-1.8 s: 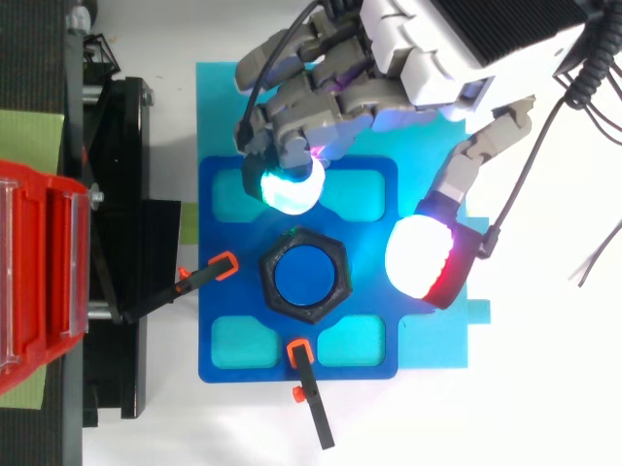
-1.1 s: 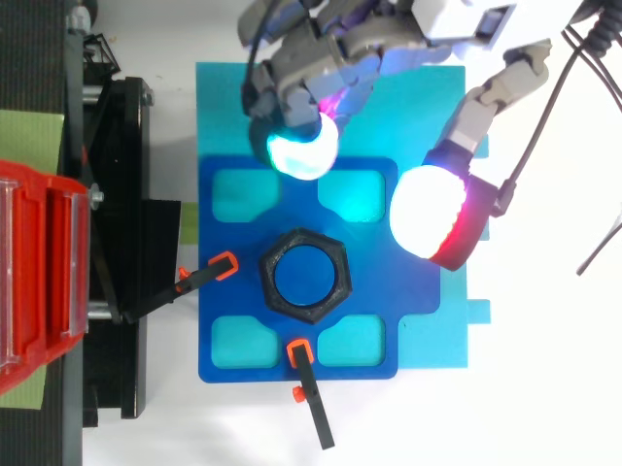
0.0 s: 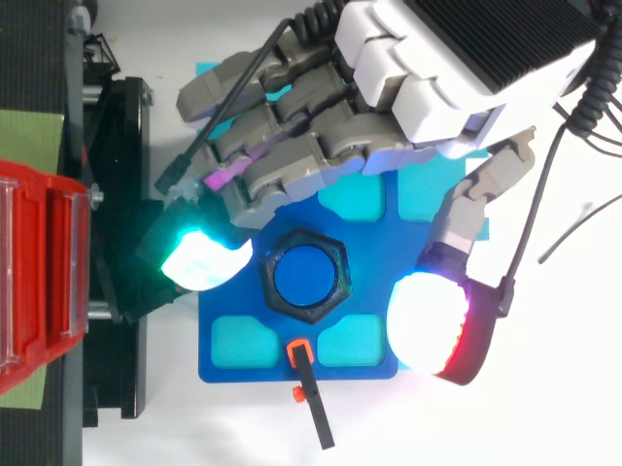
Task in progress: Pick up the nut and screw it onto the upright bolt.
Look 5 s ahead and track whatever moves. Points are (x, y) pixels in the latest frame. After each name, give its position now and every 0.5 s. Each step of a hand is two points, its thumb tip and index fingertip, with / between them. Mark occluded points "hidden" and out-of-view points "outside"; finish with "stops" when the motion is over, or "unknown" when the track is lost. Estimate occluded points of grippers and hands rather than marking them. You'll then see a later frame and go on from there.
five-fingered robot hand: (422, 330)/(209, 266) (405, 349)/(199, 296) (398, 354)/(217, 317) (394, 358)/(218, 319) (386, 352)/(216, 311) (377, 345)/(214, 301) (367, 338)/(212, 291) (363, 335)/(218, 282) (363, 340)/(228, 284) (366, 336)/(238, 277) (367, 323)/(245, 259)

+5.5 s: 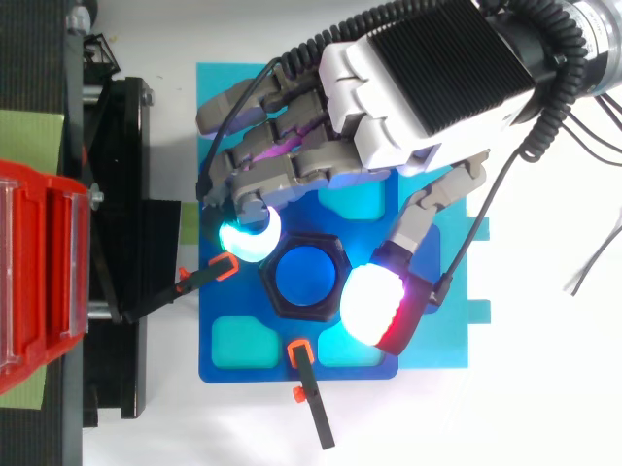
five-fingered robot hand: (367, 310)/(253, 241) (388, 294)/(279, 223) (408, 279)/(304, 206) (438, 289)/(315, 204) (381, 342)/(234, 264) (362, 368)/(198, 298) (364, 369)/(200, 302) (366, 362)/(214, 294) (370, 363)/(228, 292) (375, 354)/(240, 281) (383, 328)/(261, 256)

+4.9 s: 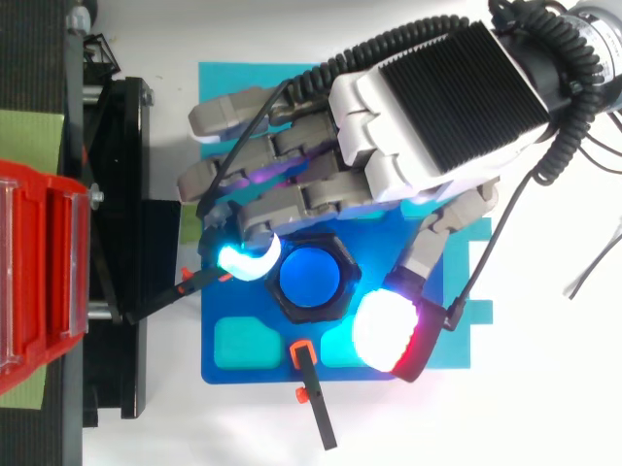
five-fingered robot hand: (381, 335)/(252, 261) (392, 302)/(297, 233) (399, 278)/(316, 210) (401, 285)/(287, 221) (401, 319)/(243, 274) (400, 341)/(234, 304) (398, 348)/(239, 312) (397, 348)/(247, 309) (397, 356)/(245, 317) (387, 360)/(238, 322) (381, 357)/(235, 318)

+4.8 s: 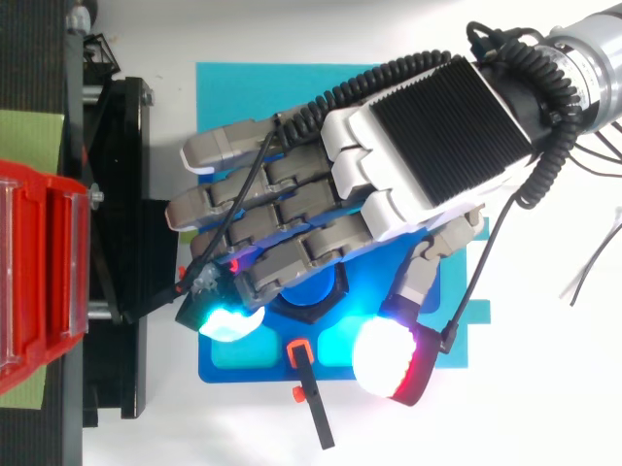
five-fingered robot hand: (381, 362)/(234, 324) (382, 349)/(236, 310) (382, 343)/(235, 303) (383, 331)/(235, 287) (385, 318)/(240, 266) (391, 297)/(261, 237) (397, 281)/(293, 216) (405, 276)/(293, 210) (403, 306)/(233, 250) (381, 319)/(202, 271) (371, 318)/(219, 270)

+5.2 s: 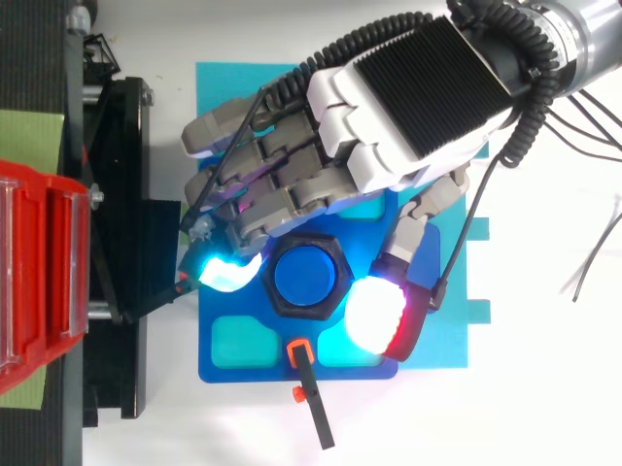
five-fingered robot hand: (372, 320)/(232, 273) (373, 320)/(239, 268) (381, 312)/(249, 254) (388, 294)/(266, 229) (392, 287)/(281, 221) (403, 272)/(303, 210) (422, 260)/(277, 208) (424, 285)/(235, 247) (415, 299)/(227, 272) (399, 289)/(225, 263) (394, 278)/(239, 248)

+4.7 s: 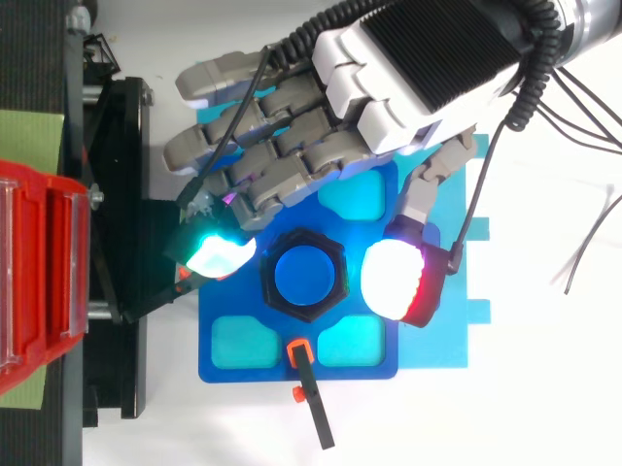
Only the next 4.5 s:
five-fingered robot hand: (390, 284)/(223, 258) (397, 273)/(250, 241) (405, 262)/(278, 223) (414, 253)/(293, 211) (427, 259)/(259, 222) (436, 265)/(233, 232) (426, 277)/(234, 244) (415, 288)/(236, 255) (409, 294)/(243, 257) (409, 285)/(261, 239)

